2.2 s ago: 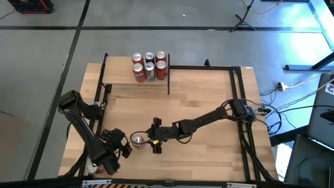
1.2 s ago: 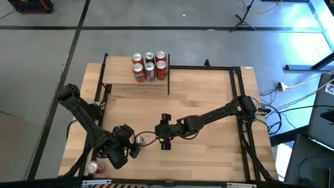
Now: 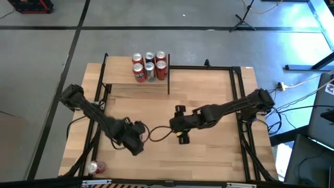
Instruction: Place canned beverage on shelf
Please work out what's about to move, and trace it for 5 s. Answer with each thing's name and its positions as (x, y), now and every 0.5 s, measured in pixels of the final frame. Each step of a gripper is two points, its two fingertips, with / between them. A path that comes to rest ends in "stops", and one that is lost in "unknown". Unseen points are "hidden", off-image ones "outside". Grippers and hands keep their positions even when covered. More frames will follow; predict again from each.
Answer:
red soda can: (138, 137) (133, 103) (127, 79) (126, 72) (125, 66) stops
robot's left gripper: (136, 132)/(140, 141) (133, 97)/(136, 107) (123, 72)/(127, 81) (121, 60)/(125, 67) (124, 58)/(127, 65) (124, 60)/(127, 67) (125, 59)/(129, 67) (123, 50)/(128, 60) (129, 59)/(133, 69) (131, 87)/(133, 99) (118, 122)/(121, 135)
robot's right gripper: (172, 131)/(171, 122) (183, 116)/(182, 107) (191, 99)/(192, 89) (192, 92)/(192, 84) (192, 92)/(191, 83) (191, 91)/(190, 83) (191, 91)/(190, 82) (191, 91)/(190, 82) (189, 97)/(188, 89) (187, 115)/(187, 105) (188, 138)/(186, 128)

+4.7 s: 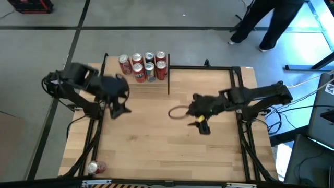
red soda can: (97, 167) (97, 167) hidden hidden (97, 167) (97, 167) (100, 165) hidden hidden hidden (126, 143)
robot's left gripper: (128, 98)/(132, 111) (110, 133)/(113, 146) (98, 151)/(102, 164) (93, 157)/(95, 171) (93, 159)/(94, 173) (94, 158)/(94, 171) (97, 157)/(97, 167) (121, 143)/(117, 153) (128, 140)/(121, 149) (128, 137)/(121, 150) (119, 143)/(124, 155)
robot's right gripper: (188, 125)/(187, 115) (190, 143)/(188, 133) (187, 143)/(186, 132) (187, 142)/(186, 131) (186, 140)/(186, 130) (186, 139)/(186, 129) (186, 139)/(186, 128) (185, 138)/(185, 127) (185, 138)/(186, 127) (185, 137)/(185, 127) (179, 134)/(180, 124)

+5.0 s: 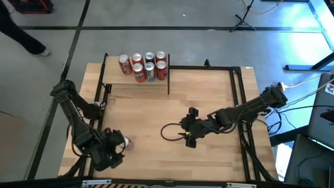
red soda can: (126, 143) (126, 143) (126, 143) (125, 139) (125, 123) (126, 97) (126, 81) (126, 76) (125, 74) stops
robot's left gripper: (119, 143)/(124, 155) (119, 136)/(128, 146) (121, 137)/(128, 147) (122, 137)/(126, 145) (125, 120)/(128, 129) (123, 91)/(126, 100) (119, 74)/(124, 81) (122, 71)/(125, 78) (122, 67)/(126, 75) (122, 66)/(126, 75) (119, 62)/(124, 72)
robot's right gripper: (179, 134)/(180, 124) (179, 136)/(180, 127) (179, 137)/(180, 127) (180, 138)/(180, 128) (179, 123)/(180, 114) (183, 99)/(186, 91) (186, 91)/(188, 83) (187, 89)/(188, 81) stops

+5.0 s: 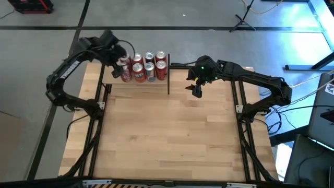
robot's left gripper: (119, 62)/(124, 72) (124, 53)/(126, 65) (136, 85)/(128, 94) (135, 84)/(131, 95) (136, 87)/(133, 97) (138, 94)/(135, 106) (133, 99)/(130, 110) (134, 100)/(131, 111) stops
robot's right gripper: (186, 88)/(187, 80) (185, 88)/(187, 81) (187, 86)/(188, 81) (199, 87)/(199, 86) (208, 96)/(208, 95) (212, 95)/(212, 95) (215, 102)/(215, 102) (210, 103)/(210, 103) stops

